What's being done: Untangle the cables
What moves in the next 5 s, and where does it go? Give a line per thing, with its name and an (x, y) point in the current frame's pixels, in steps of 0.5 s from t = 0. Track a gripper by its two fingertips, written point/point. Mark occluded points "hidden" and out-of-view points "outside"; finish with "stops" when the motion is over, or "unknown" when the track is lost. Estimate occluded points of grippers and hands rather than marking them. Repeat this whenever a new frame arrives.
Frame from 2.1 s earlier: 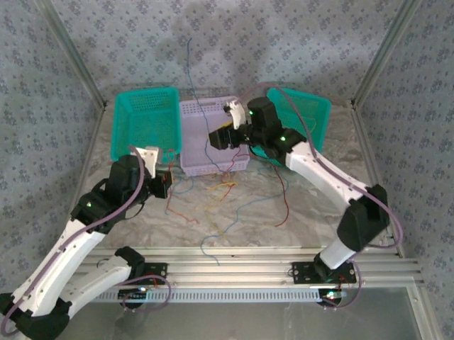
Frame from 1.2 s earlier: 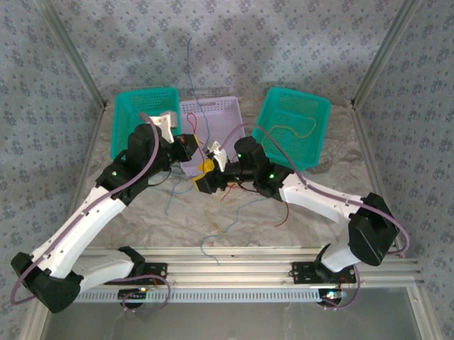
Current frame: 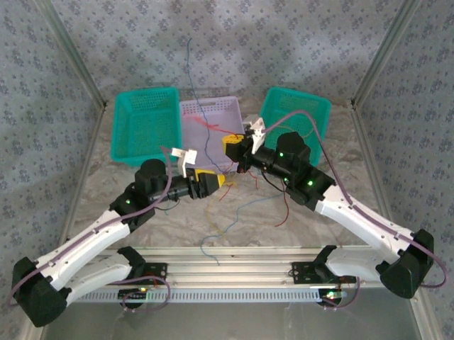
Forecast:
red cable with looped end: (227, 138) (227, 131) (226, 131) (242, 122) (258, 113) (267, 106) (202, 106) (151, 109) (152, 125) (158, 141) (159, 144)
long yellow cable: (216, 203) (216, 203) (216, 203) (206, 192) (196, 182) (184, 173) (179, 177) (174, 180) stops
kinked yellow cable: (226, 185) (226, 185) (226, 185) (221, 185) (217, 185) (212, 185) stops
kinked red cable: (228, 178) (228, 178) (228, 178) (223, 176) (218, 174) (213, 172) stops
robot's left gripper: (214, 174)/(223, 177) (235, 189)/(244, 197) (226, 177)/(239, 187) (231, 175)/(235, 178) (219, 164)/(219, 164) (189, 154)/(189, 154) (185, 162)/(185, 162) (180, 167)/(180, 167) (180, 168)/(180, 168) (180, 169)/(180, 169) (177, 166)/(177, 166)
robot's right gripper: (223, 141)/(223, 140) (226, 129)/(226, 129) (224, 130)/(225, 130) (221, 134)/(221, 134) (252, 115)/(253, 114) (268, 99)/(268, 99) (189, 79)/(190, 79) (150, 110)/(151, 110) (154, 126)/(154, 126) (152, 129)/(162, 128) (182, 102)/(194, 101)

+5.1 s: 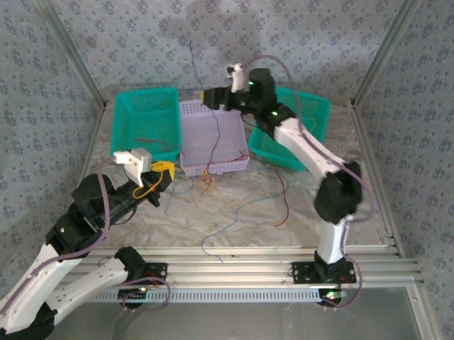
long yellow cable: (171, 178) (165, 174) (162, 173) (154, 169) (129, 151) (103, 137) (130, 116) (228, 84) (272, 80) (278, 93) (287, 112)
kinked yellow cable: (211, 185) (211, 185) (209, 183) (211, 178) (236, 172) (258, 173) (266, 172) (271, 174) (275, 177) stops
kinked red cable: (213, 172) (213, 172) (213, 172) (217, 170) (239, 164) (260, 167) (273, 172) (278, 178) (281, 183) stops
dark blue cable: (209, 109) (209, 109) (208, 109) (206, 111) (204, 119) (212, 126) (214, 129) (220, 131) (225, 132) stops
robot's left gripper: (174, 165)/(175, 165) (167, 161)/(167, 161) (163, 160)/(163, 160) (153, 157)/(153, 157) (103, 138)/(103, 138) (83, 112)/(83, 112) (118, 82)/(118, 82) (231, 43)/(231, 43) (272, 37)/(272, 37) (282, 57)/(282, 57) (285, 86)/(291, 87)
robot's right gripper: (199, 95)/(211, 93) (205, 169)/(217, 162) (200, 182)/(210, 178) (209, 176)/(209, 176) (240, 170)/(240, 170) (268, 169)/(268, 169) (279, 172)/(279, 172) (286, 179)/(286, 179) (285, 184)/(285, 184) stops

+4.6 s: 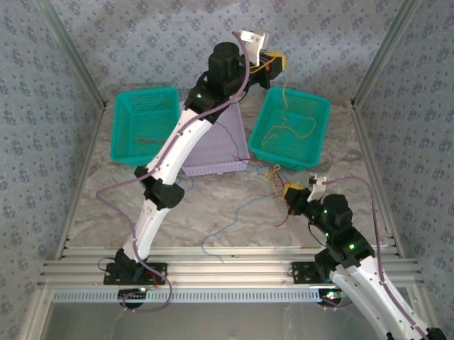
long yellow cable: (281, 95) (289, 116) (275, 123) (258, 134) (247, 136) (255, 140) (268, 145) (268, 148) (266, 144) (271, 134) (278, 135)
kinked yellow cable: (276, 178) (278, 178) (279, 178) (276, 167) (278, 173) (287, 175) (298, 175) (267, 179) (267, 184) stops
kinked red cable: (281, 185) (282, 185) (282, 181) (282, 174) (283, 170) (292, 170) (304, 171) (278, 181) (276, 193) (278, 195) (279, 195)
robot's left gripper: (283, 58)/(283, 58) (283, 88)/(292, 91) (272, 85)/(287, 90) (243, 99)/(265, 107) (225, 109)/(249, 117) (246, 89)/(269, 95) (258, 112)/(280, 116) (259, 124)/(282, 129) (260, 124)/(283, 126) (265, 117)/(289, 113) (264, 120)/(288, 116)
robot's right gripper: (285, 186)/(286, 186) (288, 184)/(288, 184) (285, 176)/(285, 176) (285, 172)/(285, 172) (286, 164)/(286, 164) (289, 164)/(289, 164) (306, 169)/(307, 169) (273, 173)/(274, 172) (265, 160)/(278, 158) (249, 147)/(262, 145) (271, 131)/(272, 131)

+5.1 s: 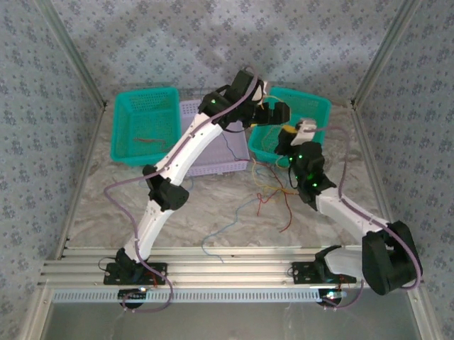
long yellow cable: (279, 135) (294, 132) (285, 137) stops
robot's left gripper: (262, 121)/(286, 117) (249, 128)/(273, 127) (230, 141)/(255, 142) (217, 148)/(242, 150) (209, 171)/(232, 174) (176, 184)/(200, 180) (155, 179)/(178, 170) (144, 180)/(167, 170) (141, 180)/(164, 169) stops
robot's right gripper: (284, 127)/(284, 127) (312, 121)/(312, 121) (296, 111)/(302, 114) (294, 116)/(305, 121) (258, 171)/(269, 172) (233, 210)/(244, 207) (235, 223)/(245, 220) (239, 222)/(245, 219) (243, 219)/(243, 219) (212, 188)/(212, 188) (219, 202)/(228, 198)

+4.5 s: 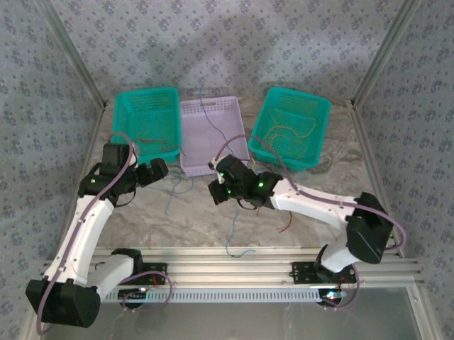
kinked red cable: (283, 195) (283, 195) (283, 195) (282, 195) (274, 195) stops
dark blue cable: (223, 135) (223, 135) (223, 135) (223, 135) (223, 135) (223, 135) (223, 135) (223, 135) (223, 135) (219, 136) (214, 140)
light blue cable: (242, 208) (242, 208) (242, 208) (240, 205) (227, 187) (211, 147) (217, 131) (210, 138) (202, 138) (200, 138) (199, 139)
robot's right gripper: (212, 188)/(212, 188) (218, 201)/(227, 198) (228, 207)/(238, 203) (236, 207)/(238, 206) (215, 171)/(216, 171) (209, 109)/(210, 108) (203, 97)/(203, 97) (203, 118)/(203, 118) (210, 124)/(213, 125) (214, 129)/(216, 130) (212, 135)/(215, 135)

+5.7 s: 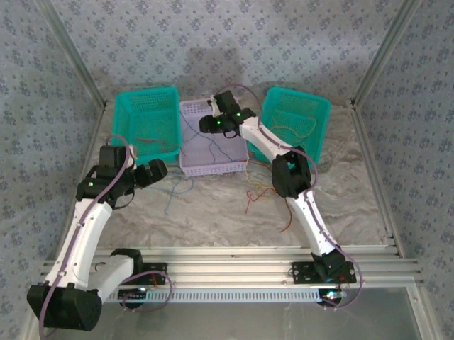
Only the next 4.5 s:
dark blue cable: (213, 141) (213, 142) (212, 143) (214, 143) (214, 134) (219, 145) (220, 151) (222, 153) (224, 153) (226, 150)
light blue cable: (199, 140) (200, 140) (200, 140) (205, 136) (202, 131) (201, 134) (201, 135) (201, 135) (202, 132) (206, 131)
robot's left gripper: (140, 180)/(162, 169) (141, 181)/(163, 169) (142, 181)/(164, 169) (142, 181)/(164, 170) (148, 178)/(168, 165) (162, 162)/(180, 150) (184, 148)/(203, 136) (192, 133)/(202, 127) (200, 131)/(200, 131) (220, 133)/(221, 133)
robot's right gripper: (202, 127)/(210, 126) (199, 138)/(207, 137) (202, 145)/(210, 143) (207, 144)/(207, 144) (202, 119)/(202, 119) (210, 145)/(210, 145) (208, 145)/(208, 145) (206, 152)/(206, 152) (205, 153)/(205, 153) (207, 146)/(207, 146)

